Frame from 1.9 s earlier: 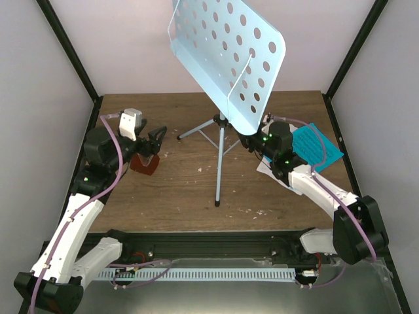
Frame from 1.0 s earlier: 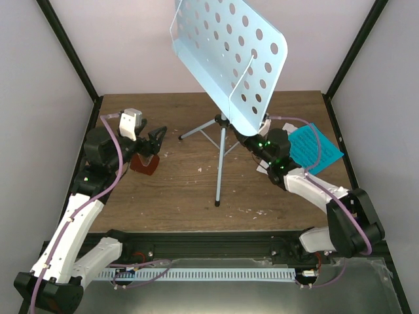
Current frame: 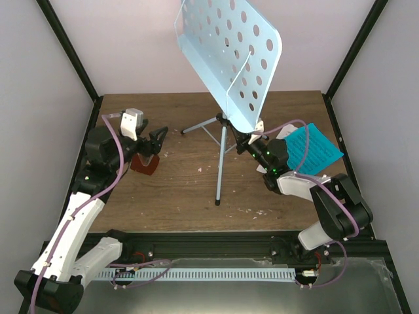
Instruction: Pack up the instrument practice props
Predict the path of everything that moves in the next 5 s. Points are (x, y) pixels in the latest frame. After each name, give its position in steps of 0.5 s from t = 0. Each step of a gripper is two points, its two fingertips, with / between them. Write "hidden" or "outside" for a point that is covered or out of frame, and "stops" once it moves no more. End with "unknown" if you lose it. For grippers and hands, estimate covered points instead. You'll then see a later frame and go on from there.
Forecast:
robot's right gripper: (231, 124)/(234, 122) (229, 130)/(237, 123) (230, 126)/(250, 120) (236, 124)/(242, 137) (236, 123)/(238, 136) (236, 123)/(238, 134) (236, 120)/(237, 132) (236, 121)/(237, 128) stops

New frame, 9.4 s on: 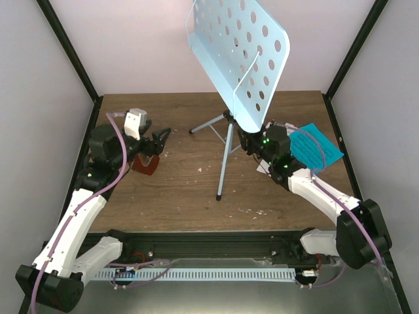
light blue music stand: (238, 65) (238, 65) (238, 65) (239, 65) (239, 66) (240, 66) (240, 66) (240, 68) (240, 73) (241, 76) (230, 84)
robot's left gripper: (151, 122)/(170, 129) (152, 122)/(170, 129) (152, 122)/(171, 130) (153, 122)/(171, 130) (154, 123)/(172, 130) (154, 123)/(172, 130) (154, 123)/(172, 130) (159, 125)/(175, 132) (215, 149)/(226, 156) (228, 154)/(234, 158) (228, 156)/(230, 158)
robot's right gripper: (239, 121)/(239, 129) (241, 122)/(241, 123) (241, 122)/(242, 123) (239, 125)/(245, 123) (256, 117)/(274, 110) (245, 100)/(251, 89) (236, 91)/(238, 82) (233, 90)/(233, 86) (235, 96)/(235, 91) (236, 99)/(237, 94) (229, 106)/(230, 101)

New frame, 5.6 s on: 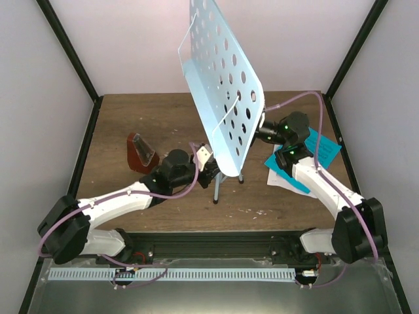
light blue music stand: (222, 94) (223, 103) (230, 109) (231, 113) (231, 112) (233, 111) (236, 107) (238, 114) (238, 125) (234, 131) (222, 129)
robot's left gripper: (223, 163)/(224, 164) (224, 169)/(225, 171) (224, 171)/(228, 177) (219, 159)/(232, 179) (230, 155)/(243, 171) (234, 157)/(243, 167) (237, 156)/(245, 165) (228, 164)/(236, 172) (207, 182)/(215, 189) (200, 188)/(207, 194) (194, 189)/(203, 193)
robot's right gripper: (221, 121)/(222, 117) (222, 131)/(223, 126) (227, 138)/(228, 133) (227, 140)/(228, 135) (228, 139)/(229, 134) (230, 140)/(232, 135) (233, 138)/(235, 133) (234, 137)/(236, 133) (227, 149)/(229, 148) (228, 151)/(233, 151) (238, 149)/(249, 151)

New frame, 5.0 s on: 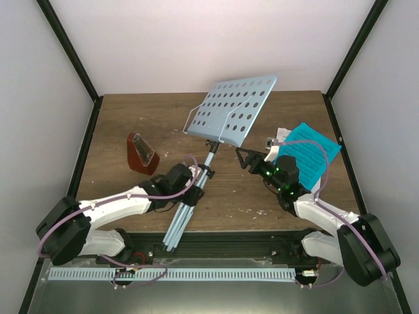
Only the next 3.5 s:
light blue music stand: (222, 129) (234, 133) (241, 134) (237, 142) (236, 144) stops
robot's left gripper: (194, 189)/(203, 193) (192, 179)/(200, 185) (193, 169)/(200, 176) (189, 171)/(195, 179) (197, 161)/(207, 170) (204, 135)/(221, 149) (99, 121)/(124, 114) (101, 154)/(123, 144)
robot's right gripper: (237, 149)/(249, 151) (258, 151)/(276, 156) (272, 158)/(291, 165) (272, 160)/(292, 166) (272, 162)/(293, 168) (267, 152)/(292, 153) (309, 134)/(331, 146) (307, 148)/(330, 158)

